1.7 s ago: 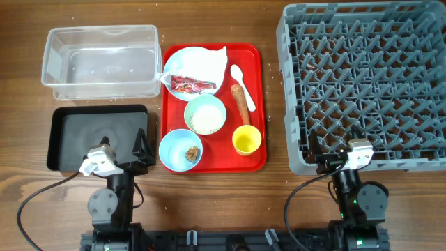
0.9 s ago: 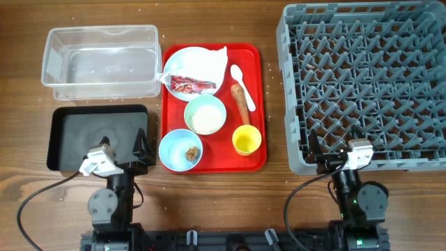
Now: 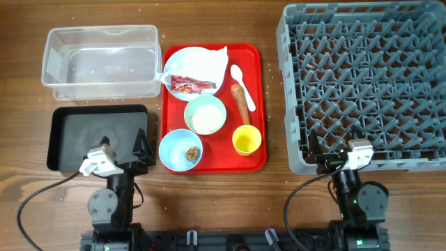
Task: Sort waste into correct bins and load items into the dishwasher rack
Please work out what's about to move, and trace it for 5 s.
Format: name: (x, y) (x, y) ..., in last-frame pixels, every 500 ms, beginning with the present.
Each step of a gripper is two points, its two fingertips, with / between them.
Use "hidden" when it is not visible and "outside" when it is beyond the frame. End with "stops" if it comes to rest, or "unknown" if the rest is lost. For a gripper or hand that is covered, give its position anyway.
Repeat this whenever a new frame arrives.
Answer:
white paper napkin: (199, 68) (199, 68) (199, 68) (199, 68) (199, 68) (200, 68) (204, 68) (208, 73) (176, 40) (94, 51) (100, 68)
red wrapper: (192, 85) (192, 85) (192, 85) (192, 85) (192, 85) (192, 85) (193, 86) (199, 93) (187, 100) stops
light blue plate: (193, 73) (193, 73) (193, 73) (193, 73) (193, 73) (193, 73) (194, 74) (206, 72) stops
robot's left gripper: (107, 137)/(140, 130) (107, 137)/(140, 130) (106, 132)/(140, 126) (86, 74)/(126, 65) (163, 26)/(199, 27) (183, 62)/(214, 64) (181, 76)/(210, 77) (196, 77)/(196, 77) (176, 33)/(176, 33) (92, 43)/(93, 42) (83, 58)/(113, 43)
robot's right gripper: (313, 130)/(351, 126) (313, 130)/(351, 126) (314, 126)/(354, 120) (324, 92)/(371, 79) (308, 70)/(347, 58) (296, 75)/(328, 73) stops

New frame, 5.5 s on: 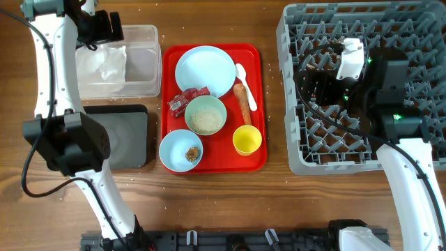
white paper napkin: (102, 65) (109, 65) (119, 66) stops
red wrapper: (187, 100) (187, 100) (187, 100) (187, 100) (187, 100) (184, 103) (177, 105) (176, 99) (178, 103) stops
robot's left gripper: (87, 42)/(122, 36) (87, 47)/(113, 40) (82, 45)/(113, 36) (170, 58)/(195, 64) (192, 83)/(216, 90) (196, 89)/(209, 92) (201, 91)/(201, 91) (184, 53)/(184, 53) (160, 69)/(181, 69) (173, 96)/(193, 94) (173, 100)/(192, 98)

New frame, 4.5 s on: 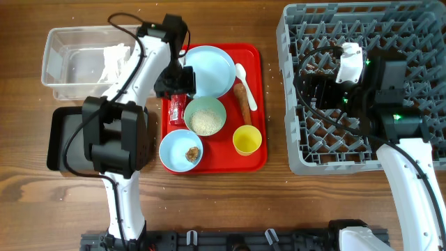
red wrapper: (178, 103) (177, 105) (179, 99) (155, 80) (114, 56) (114, 53) (113, 50) (111, 48) hidden (111, 48) (111, 48)
robot's left gripper: (173, 98)/(192, 96) (173, 102)/(191, 99) (182, 108)/(182, 108) (165, 45)/(165, 45) (107, 54)/(132, 44) (116, 55)/(143, 41) (121, 51)/(149, 37) (147, 55)/(179, 46) (170, 71)/(202, 71) (194, 97)/(222, 103) (193, 122)/(219, 126)

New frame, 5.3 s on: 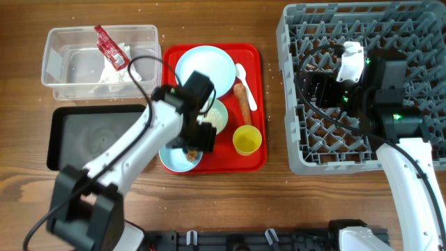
light blue bowl: (180, 150) (180, 150) (180, 150) (178, 155) (153, 140) (128, 125) (99, 114) (94, 111) (135, 110) (160, 132) (175, 155)
brown food scrap: (192, 153) hidden hidden hidden hidden hidden (104, 124) (87, 148) (84, 154) stops
robot's left gripper: (185, 145)/(210, 148) (193, 164)/(210, 167) (193, 161)/(202, 163) (196, 162)/(196, 162) (188, 154)/(188, 154) (162, 125)/(162, 125) (99, 103)/(99, 103) (86, 107)/(86, 107) (130, 94)/(130, 94) (186, 146)/(186, 146) (179, 148)/(203, 150)

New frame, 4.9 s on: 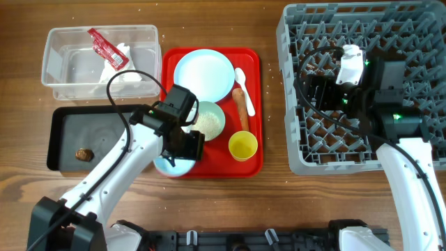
light green bowl: (204, 121) (204, 121) (204, 121) (205, 112) (201, 105) (178, 109) (147, 115) (128, 120) (108, 130) (100, 123) (98, 119)
white rice: (204, 127) (204, 127) (204, 127) (204, 118) (200, 111) (177, 115) (148, 121) (129, 124) (104, 133) (96, 135) (93, 146)
robot's left gripper: (180, 151)/(201, 153) (195, 102)/(218, 111) (212, 121)/(225, 129) (216, 127)/(218, 128) (225, 97)/(225, 97) (199, 103)/(199, 103) (167, 104)/(167, 104) (148, 107)/(148, 107) (119, 114)/(119, 114) (102, 112)/(102, 112) (94, 108)/(94, 108)

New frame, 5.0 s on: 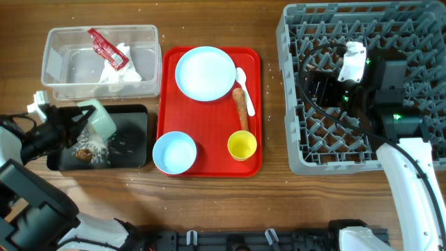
light green bowl: (98, 119) (96, 118) (95, 117) (126, 104) (185, 102) (190, 114) stops
carrot: (240, 109) (240, 109) (240, 109) (240, 109) (240, 109) (241, 109) (241, 109) (242, 109) (222, 111) (171, 115) (120, 118)
robot's left gripper: (94, 108)/(94, 108) (85, 102)/(85, 102) (82, 104)/(82, 104) (119, 84)/(119, 84) (207, 102)/(207, 102) (199, 114)/(217, 118) (211, 78)/(238, 83) (231, 97)/(249, 99) (241, 105)/(243, 106) (233, 86)/(236, 86) (123, 83)/(126, 81)

